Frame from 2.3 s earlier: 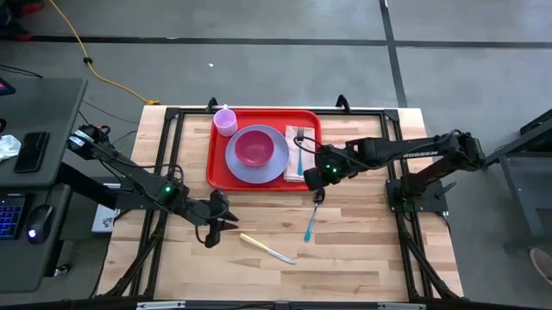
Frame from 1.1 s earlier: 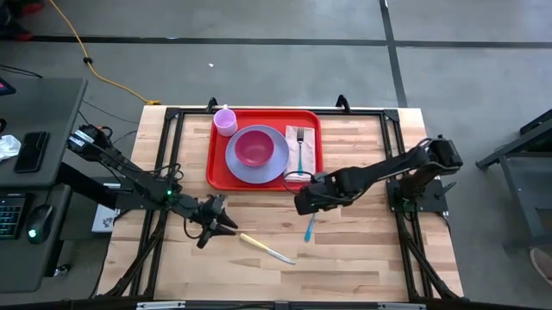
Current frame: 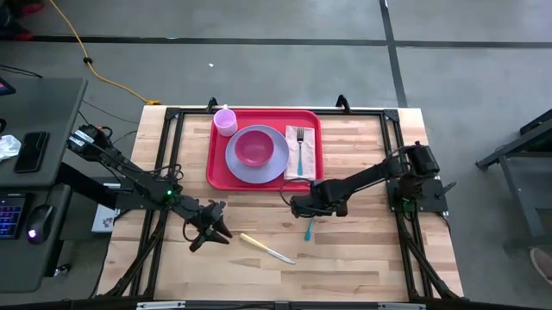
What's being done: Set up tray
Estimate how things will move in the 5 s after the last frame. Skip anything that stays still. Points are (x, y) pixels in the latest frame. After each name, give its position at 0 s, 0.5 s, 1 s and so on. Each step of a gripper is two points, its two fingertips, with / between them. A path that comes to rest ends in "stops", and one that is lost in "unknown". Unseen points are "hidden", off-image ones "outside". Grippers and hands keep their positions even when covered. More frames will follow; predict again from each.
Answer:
spoon with blue handle: (314, 215) (314, 215) (314, 215) (314, 215) (316, 216) (314, 218) (310, 221) (303, 226) (298, 210) (298, 186) (295, 166)
robot's right gripper: (311, 209)/(318, 210) (311, 208)/(318, 208) (310, 209)/(317, 210) (313, 210)/(316, 210) (316, 210)/(316, 210) (313, 209)/(314, 209) (310, 218)/(310, 218) (301, 221)/(301, 221) (296, 206)/(296, 206) (295, 182)/(295, 182) (292, 163)/(292, 163)

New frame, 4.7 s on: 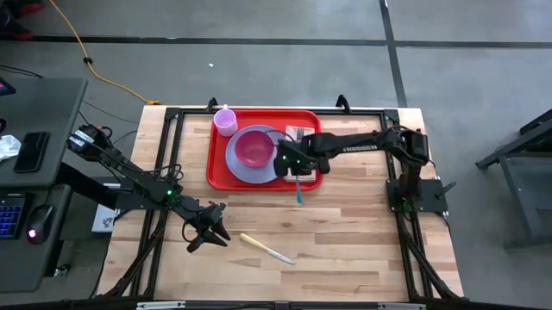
spoon with blue handle: (298, 176) (293, 159) (293, 150) stops
robot's right gripper: (294, 174)/(295, 174) (291, 157)/(291, 157) (291, 147)/(291, 147) (291, 146)/(291, 146) (291, 148)/(291, 148) (292, 145)/(292, 145) stops

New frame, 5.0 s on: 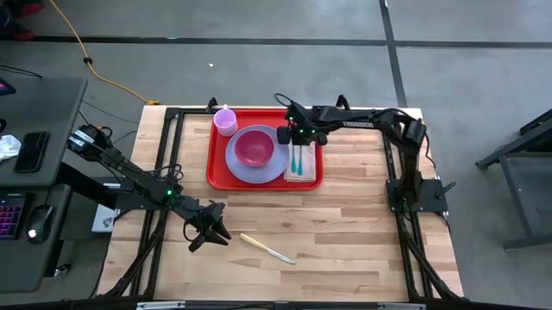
knife with yellow handle: (267, 249) (267, 249) (267, 249) (267, 249) (267, 249) (267, 249) (267, 249) (267, 249) (265, 248) (254, 244) (254, 241)
robot's left gripper: (230, 240)/(227, 246) (230, 240)/(227, 246) (230, 240)/(227, 246) (229, 242)/(226, 247) (231, 241)/(228, 248) (229, 230)/(227, 238) (243, 229)/(240, 236) (245, 234)/(242, 240) (254, 236)/(251, 243) stops
robot's right gripper: (292, 144)/(292, 144) (292, 146)/(292, 146) (286, 173)/(286, 173) (287, 192)/(287, 192) (289, 200)/(289, 200) (296, 208)/(297, 207) (294, 211)/(294, 211) (301, 203)/(301, 203) (320, 190)/(320, 190) stops

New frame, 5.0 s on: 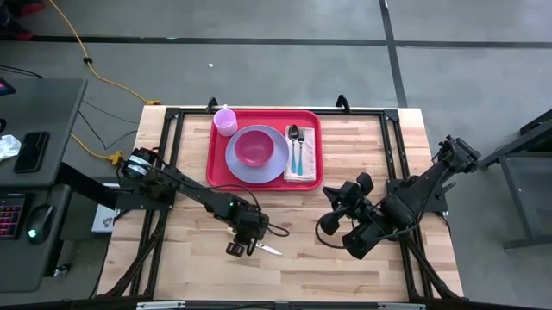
knife with yellow handle: (254, 241) (254, 243) (258, 239) (269, 232) stops
robot's left gripper: (252, 236)/(249, 243) (252, 233)/(250, 240) (262, 229)/(260, 236) (268, 228)/(267, 231) (267, 228)/(266, 232) (262, 225)/(262, 228) (245, 227)/(243, 232) (253, 220)/(247, 234) (247, 215)/(242, 231) (247, 217)/(243, 230) (248, 219)/(246, 228)

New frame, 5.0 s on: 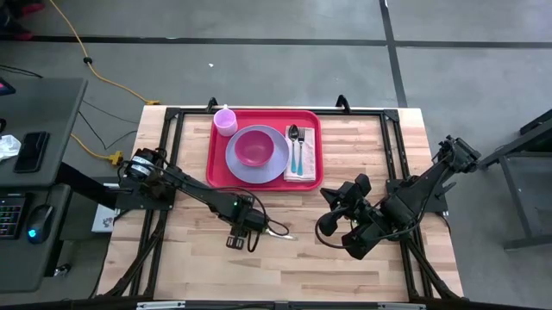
knife with yellow handle: (267, 232) (269, 230) (269, 224) (278, 224) (289, 220) (296, 202) (301, 181) (305, 160) (308, 143) stops
robot's left gripper: (248, 219)/(246, 228) (249, 221)/(248, 227) (249, 222)/(249, 228) (256, 225)/(258, 231) (266, 226)/(268, 232) (275, 210)/(277, 216) (286, 182)/(290, 187) (290, 173)/(294, 178) (284, 159)/(288, 164) (289, 161)/(293, 166) (289, 160)/(294, 165)
robot's right gripper: (321, 190)/(321, 190) (321, 193)/(321, 193) (327, 190)/(327, 190) (332, 194)/(333, 194) (346, 193)/(346, 193) (351, 193)/(351, 193) (350, 203)/(350, 203) (331, 211)/(331, 211) (317, 183)/(317, 183) (312, 165)/(313, 165) (305, 157)/(308, 154)

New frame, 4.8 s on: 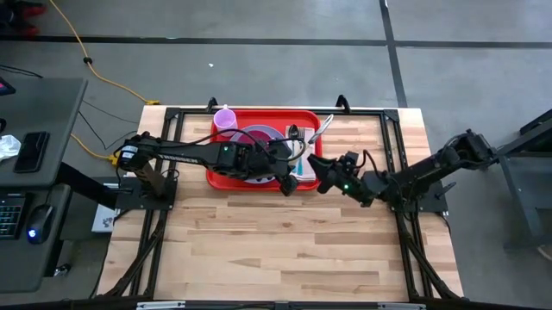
robot's left gripper: (289, 161)/(294, 166) (289, 160)/(294, 165) (289, 160)/(294, 165) (288, 160)/(292, 165) (288, 160)/(292, 165) (288, 160)/(292, 165) (288, 159)/(292, 164) (288, 156)/(292, 161) (286, 149)/(295, 161) (268, 146)/(277, 159) (267, 146)/(276, 159)
robot's right gripper: (307, 158)/(309, 156) (305, 153)/(309, 149) (306, 145)/(310, 142) (308, 139)/(311, 137) (310, 135)/(312, 134) (314, 132)/(314, 132) (315, 128)/(315, 128) (315, 127)/(315, 127) (315, 126)/(315, 126) (311, 123)/(311, 123) (317, 121)/(317, 121)

